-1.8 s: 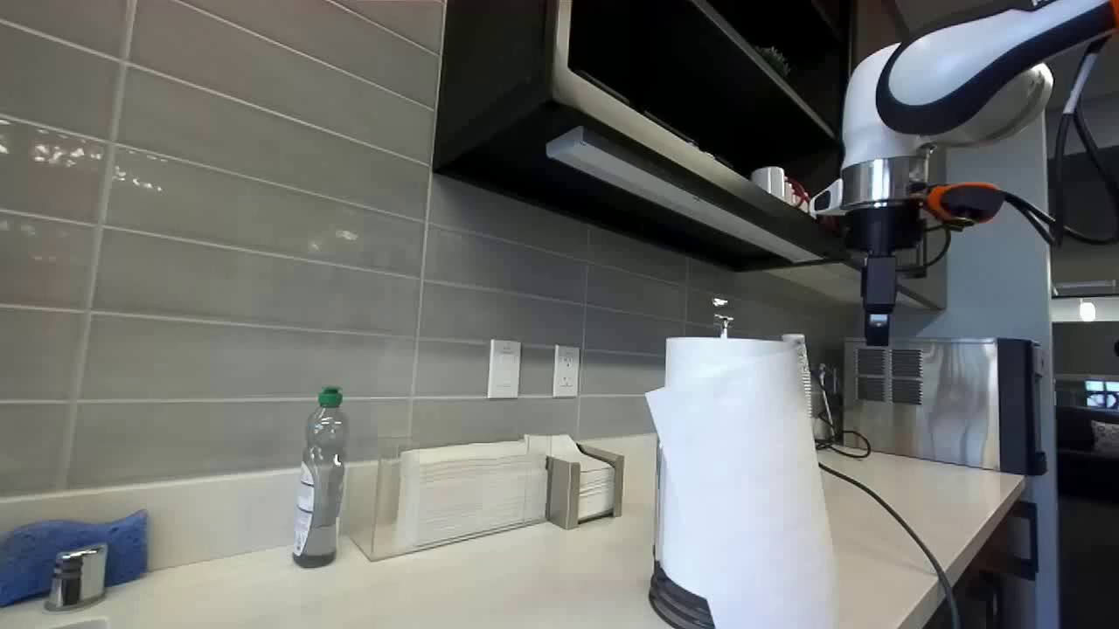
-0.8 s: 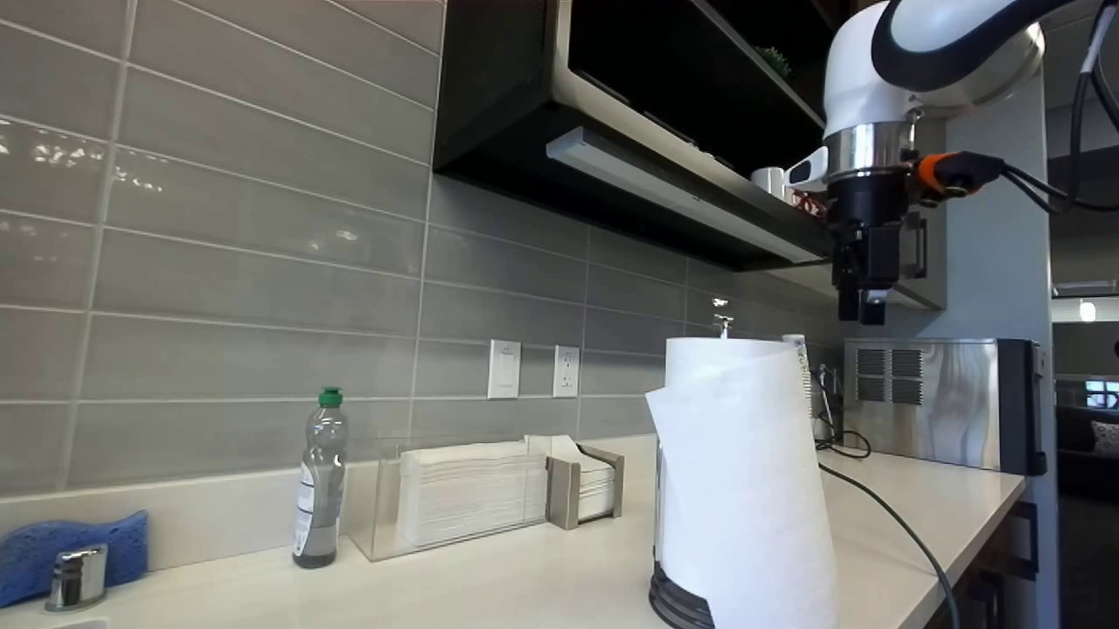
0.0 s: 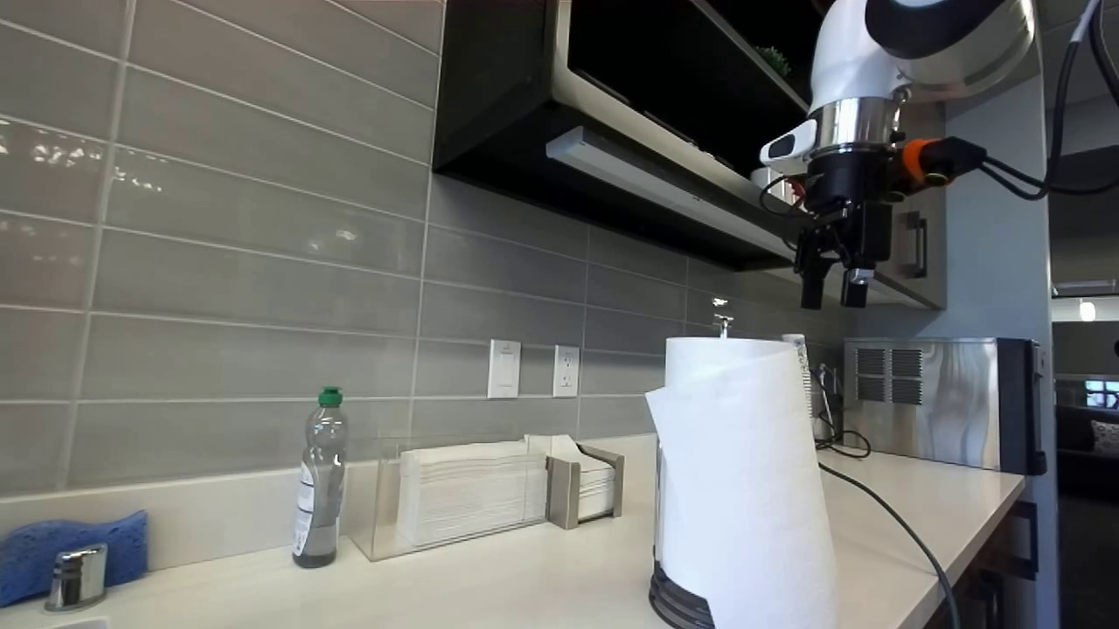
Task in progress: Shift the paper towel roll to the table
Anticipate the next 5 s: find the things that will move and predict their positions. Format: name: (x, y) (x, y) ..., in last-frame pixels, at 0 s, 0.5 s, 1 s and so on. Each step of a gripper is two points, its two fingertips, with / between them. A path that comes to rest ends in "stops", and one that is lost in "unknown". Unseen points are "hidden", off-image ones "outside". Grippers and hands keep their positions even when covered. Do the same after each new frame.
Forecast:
gripper: (813, 310)/(850, 309) (805, 317)/(844, 318) (768, 325)/(810, 332) (752, 331)/(801, 341) (744, 332)/(795, 344) (738, 332)/(788, 346) (738, 335)/(789, 349) (738, 341)/(789, 356) (734, 343)/(784, 360) (737, 353)/(765, 364) (746, 358)/(748, 359)

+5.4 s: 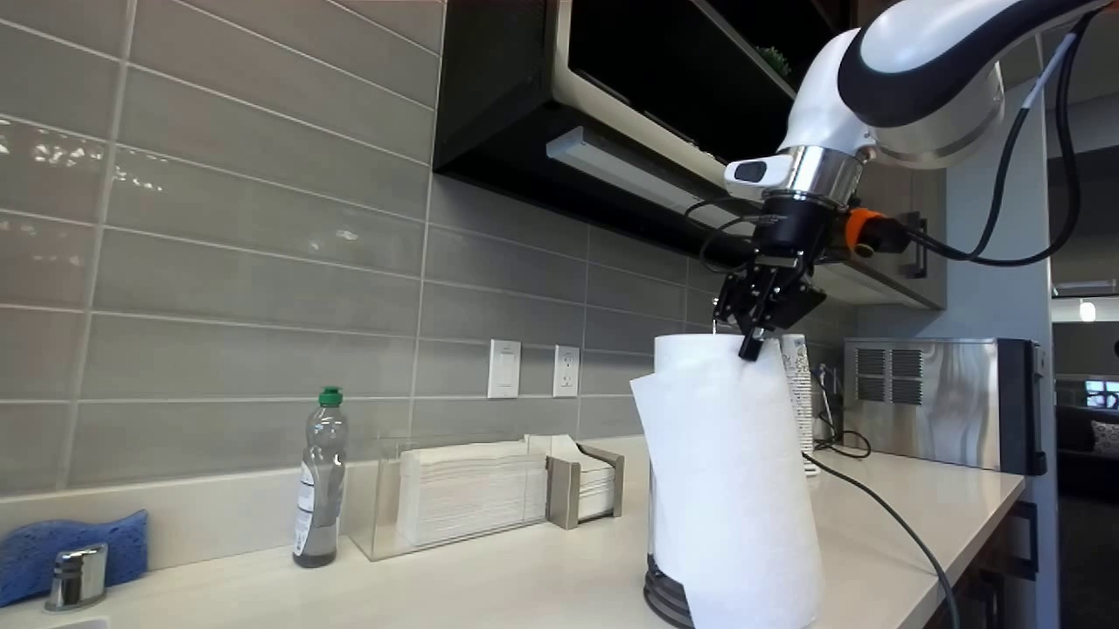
white paper towel roll: (729, 482) (730, 486) (734, 486) (734, 486) (734, 486) (734, 486) (730, 484) (725, 479) (722, 470) (723, 445) (725, 408)
gripper: (745, 358)/(746, 358) (735, 325)/(736, 325) (731, 302)/(745, 307) (738, 313)/(781, 323) (732, 338)/(785, 350) (728, 356)/(781, 368) (730, 357)/(762, 365) (729, 353)/(752, 359) (728, 346)/(751, 352) (728, 323)/(751, 329) (732, 291)/(754, 295)

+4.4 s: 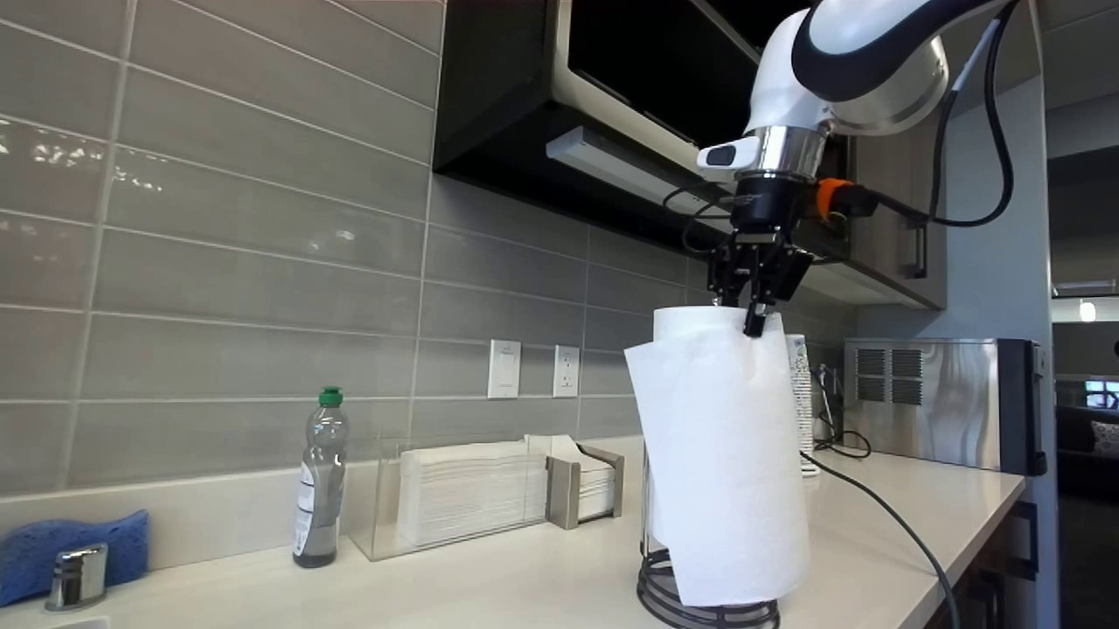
white paper towel roll: (722, 453) (724, 415) (723, 379) (716, 342) (708, 306) (704, 273) (700, 238) (705, 206) (727, 197) (759, 202) (791, 208)
gripper: (728, 328)/(751, 334) (731, 299)/(753, 303) (730, 262)/(750, 266) (730, 225)/(746, 228) (728, 194)/(740, 196) (731, 175)/(739, 176) (731, 138)/(735, 139) (742, 107)/(743, 109) (780, 85)/(777, 88) (832, 89)/(827, 91) (840, 102)/(835, 104)

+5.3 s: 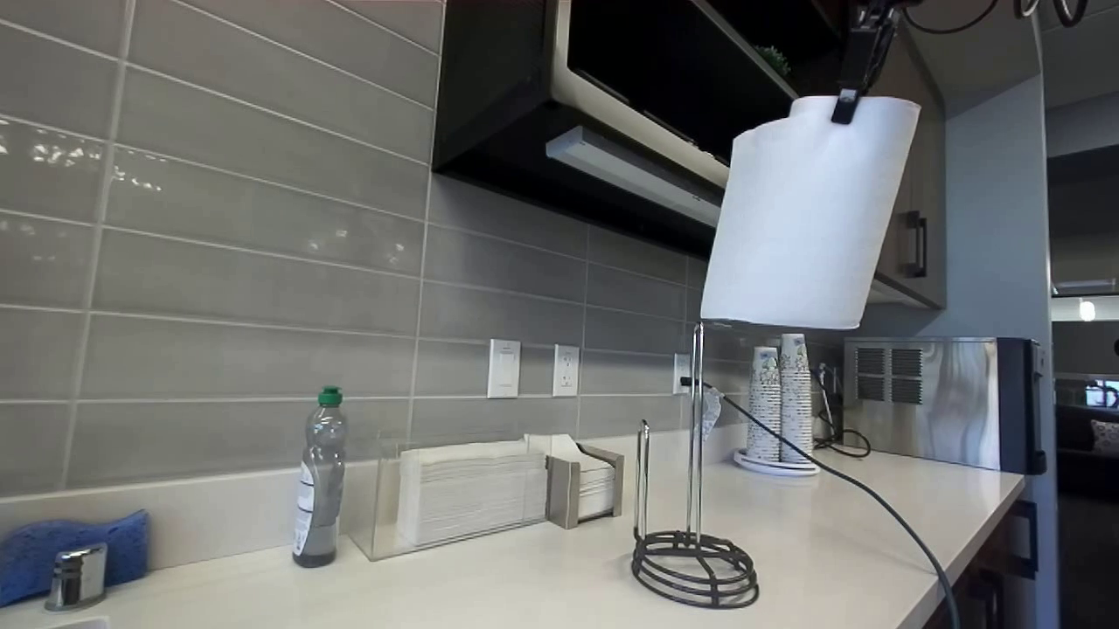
white paper towel roll: (808, 215) (839, 259) (864, 314) (859, 365) (854, 409) (846, 444) (845, 467) (843, 483) (834, 489) (828, 493) (825, 493)
gripper: (850, 120)/(842, 123) (872, 170)/(860, 170) (878, 222)/(862, 222) (871, 275)/(853, 276) (869, 317)/(851, 318) (864, 352)/(845, 353) (859, 374)/(839, 375) (855, 385)/(836, 386) (856, 382)/(826, 385) (854, 364)/(814, 366) (857, 324)/(818, 324)

